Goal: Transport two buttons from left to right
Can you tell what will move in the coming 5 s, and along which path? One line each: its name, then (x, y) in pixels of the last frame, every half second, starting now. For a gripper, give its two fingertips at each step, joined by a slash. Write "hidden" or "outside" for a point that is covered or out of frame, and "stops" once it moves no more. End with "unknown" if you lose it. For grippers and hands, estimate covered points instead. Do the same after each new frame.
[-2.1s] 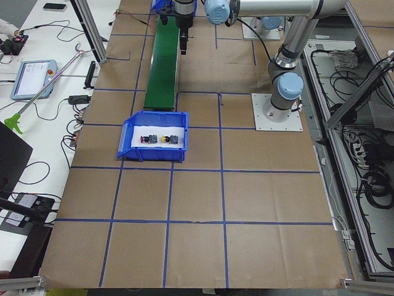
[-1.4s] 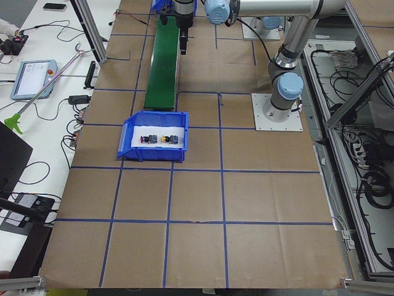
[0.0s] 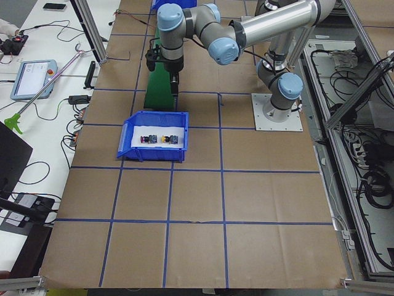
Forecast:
yellow push button: (170, 139) (170, 139) (170, 139) (170, 139) (170, 139) (169, 138) (168, 137) (166, 134) (161, 117) (155, 93) (157, 89)
robot's left gripper: (176, 96)/(175, 80) (170, 120)/(171, 104) (167, 132)/(168, 116) (167, 140)/(169, 124) (170, 145)/(171, 130) (170, 146)/(171, 132) (170, 143)/(170, 136) (165, 138)/(166, 131) (161, 124)/(162, 116) (157, 103)/(157, 96) (157, 83)/(157, 77)

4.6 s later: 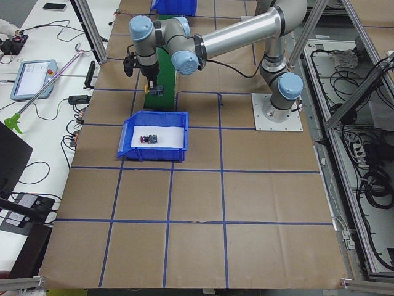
yellow push button: (155, 90) (157, 89) (160, 87) (162, 86) (163, 84) (163, 81) (163, 78) (164, 76) (164, 73) (164, 71) (164, 68)
robot's left gripper: (156, 98)/(156, 92) (158, 83)/(157, 77) (162, 89)/(162, 84) (163, 92)/(162, 83) (160, 88)/(158, 76) (159, 76)/(157, 63) (154, 77)/(153, 64) (152, 99)/(152, 84) (152, 123)/(154, 107) (148, 136)/(149, 120) (147, 143)/(148, 128)

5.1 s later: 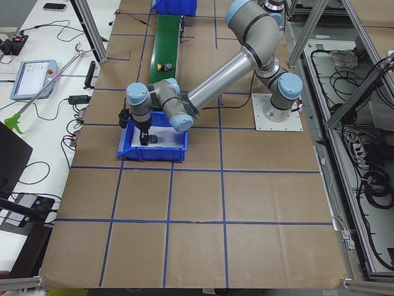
yellow push button: (164, 67) (165, 65) (165, 62) (165, 59) hidden hidden hidden (167, 47) hidden hidden hidden
red push button: (149, 139) (149, 139) (148, 139) (147, 137) (148, 127) (151, 112) (153, 96) (154, 80) (157, 83) (159, 91) (160, 92)
robot's left gripper: (146, 145)/(148, 129) (149, 147)/(150, 132) (149, 144)/(150, 136) (146, 142)/(147, 135) (149, 130)/(150, 123) (153, 116)/(154, 108) (153, 105)/(154, 98) (154, 86)/(155, 80) (158, 84)/(159, 78) (159, 95)/(160, 89) (160, 97)/(161, 91)
robot's right gripper: outside outside outside (192, 1)/outside (186, 5)/outside (180, 6)/outside (179, 9)/(179, 1) (177, 11)/(177, 3) (172, 14)/(172, 6) stops

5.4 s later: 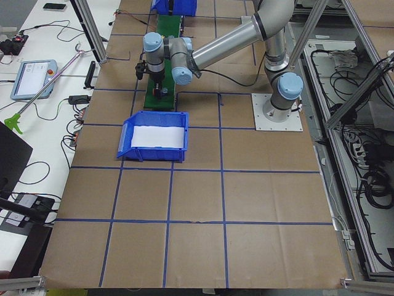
red push button: (160, 91) (161, 88) (161, 85) (161, 83) (162, 79) (162, 76) (163, 72) (163, 69) (163, 66) (164, 64) (164, 61)
robot's left gripper: (159, 97)/(160, 86) (158, 89)/(159, 77) (172, 74)/(172, 61) (185, 58)/(186, 45) (184, 56)/(184, 43) stops
robot's right gripper: (171, 16)/(171, 8) (170, 20)/(170, 12) (167, 28)/(168, 20) (168, 35)/(169, 28) (170, 36)/(170, 30) (167, 19)/(168, 15) outside outside outside (185, 2)/outside (186, 4)/(184, 2)

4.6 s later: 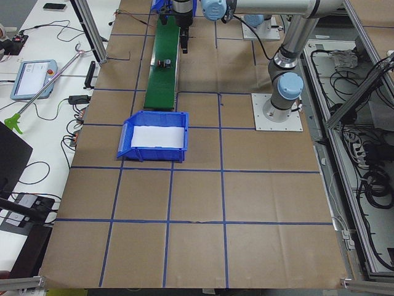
red push button: (164, 64) (164, 61) (164, 59) (164, 56) (165, 52) (165, 50) (166, 47) (166, 45) (166, 43) (167, 40) (167, 38)
robot's right gripper: (185, 3)/(184, 0) (186, 4)/(184, 2) (186, 4)/outside outside outside outside outside outside (172, 1)/outside (173, 4)/outside (175, 9)/(176, 0)

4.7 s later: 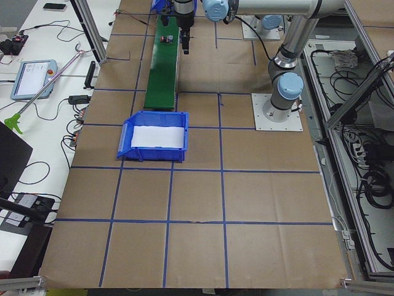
red push button: (167, 39) (167, 37) (167, 35) (167, 33) (167, 31) (168, 27) (169, 22) hidden hidden hidden hidden
robot's right gripper: (173, 5)/outside (173, 13)/(174, 5) (168, 23)/(169, 15) (169, 33)/(170, 24) (169, 38)/(170, 30) (170, 35)/(170, 31) (170, 19)/(171, 15) outside outside outside outside

